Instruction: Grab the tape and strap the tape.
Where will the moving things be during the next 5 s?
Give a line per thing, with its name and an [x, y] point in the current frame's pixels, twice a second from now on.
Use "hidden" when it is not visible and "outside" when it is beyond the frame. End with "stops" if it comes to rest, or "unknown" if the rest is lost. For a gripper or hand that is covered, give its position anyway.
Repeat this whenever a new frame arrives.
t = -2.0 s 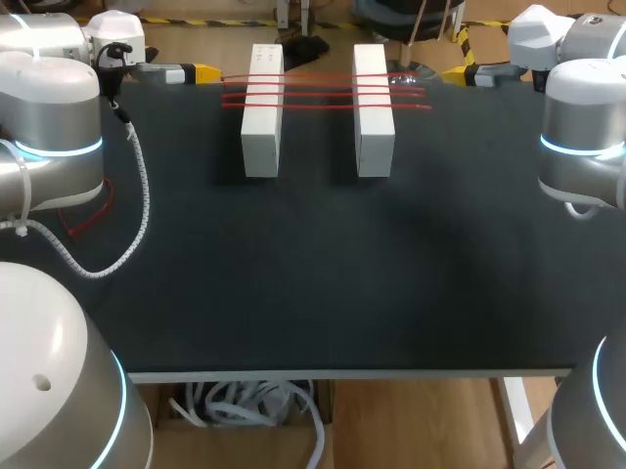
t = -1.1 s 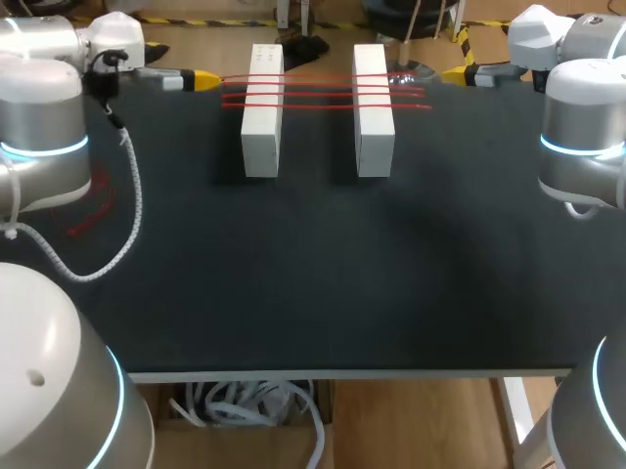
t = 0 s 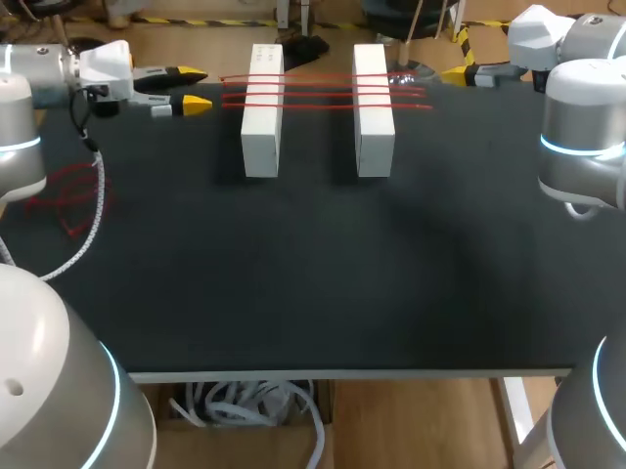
robot's left gripper: [202, 89] [207, 96] [213, 98] [215, 101] [218, 105] [221, 107] [222, 106] [222, 106] [222, 106] [216, 97] [214, 87]

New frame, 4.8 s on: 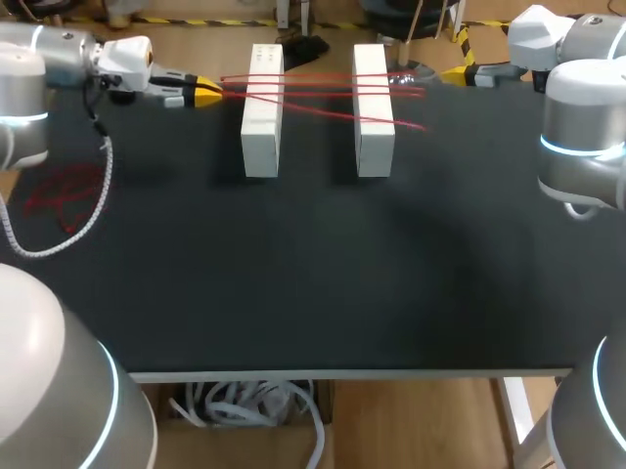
red zip tie: [322, 111] [312, 108] [301, 106] [313, 98] [322, 91] [325, 84] [328, 78] stops
robot's left gripper: [215, 92] [213, 76] [216, 60] [225, 58] [215, 66] [211, 70] [217, 66] stops
robot's right gripper: [475, 51] [475, 51] [475, 51] [475, 51] [475, 51] [475, 51] [475, 51] [475, 51] [476, 48] [493, 35] [483, 49]

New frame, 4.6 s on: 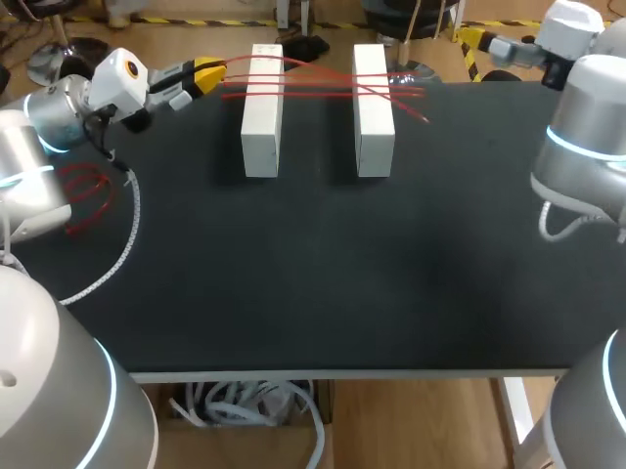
red zip tie: [328, 75] [328, 75] [328, 75] [328, 75] [328, 75] [328, 75] [330, 72] stops
robot's right gripper: [493, 36] [482, 52] [468, 71] [439, 84] [410, 97] [394, 83] [399, 62] [416, 49] [418, 47] [416, 52] [412, 52]

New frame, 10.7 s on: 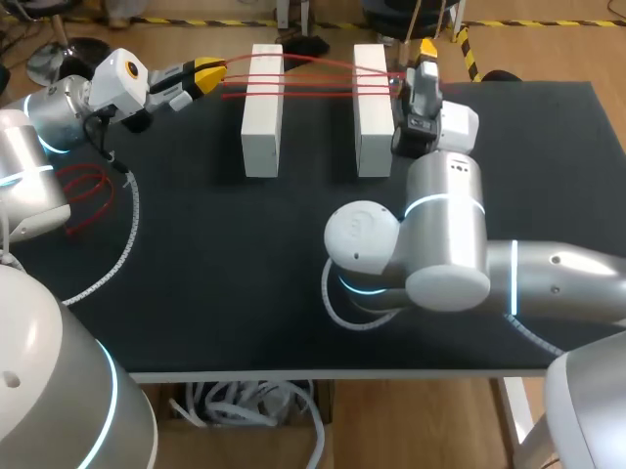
robot's left gripper: [217, 66] [217, 66] [217, 66] [217, 66] [219, 71] [205, 50] [218, 42] [217, 31] [220, 24] [227, 24] [229, 22]

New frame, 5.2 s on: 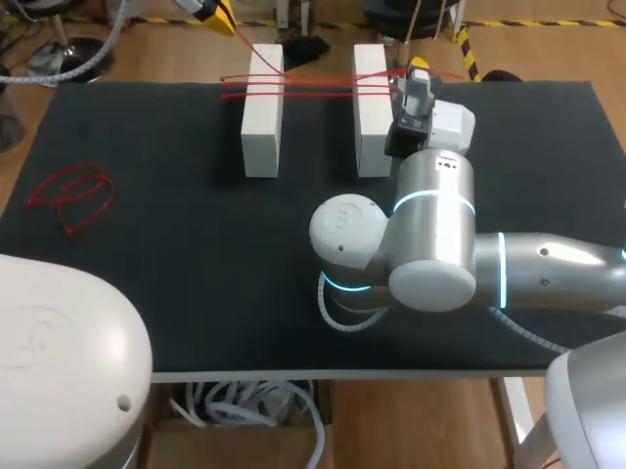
red zip tie: [338, 70] [333, 70] [327, 69] [318, 66] [308, 64] [308, 64] [308, 64] [307, 61] [303, 55] [298, 50] [296, 47]
robot's right gripper: [417, 67] [417, 66] [391, 38] [373, 30] [356, 32] [354, 33] [355, 32] [358, 30] [335, 9] [325, 0] [319, 10]

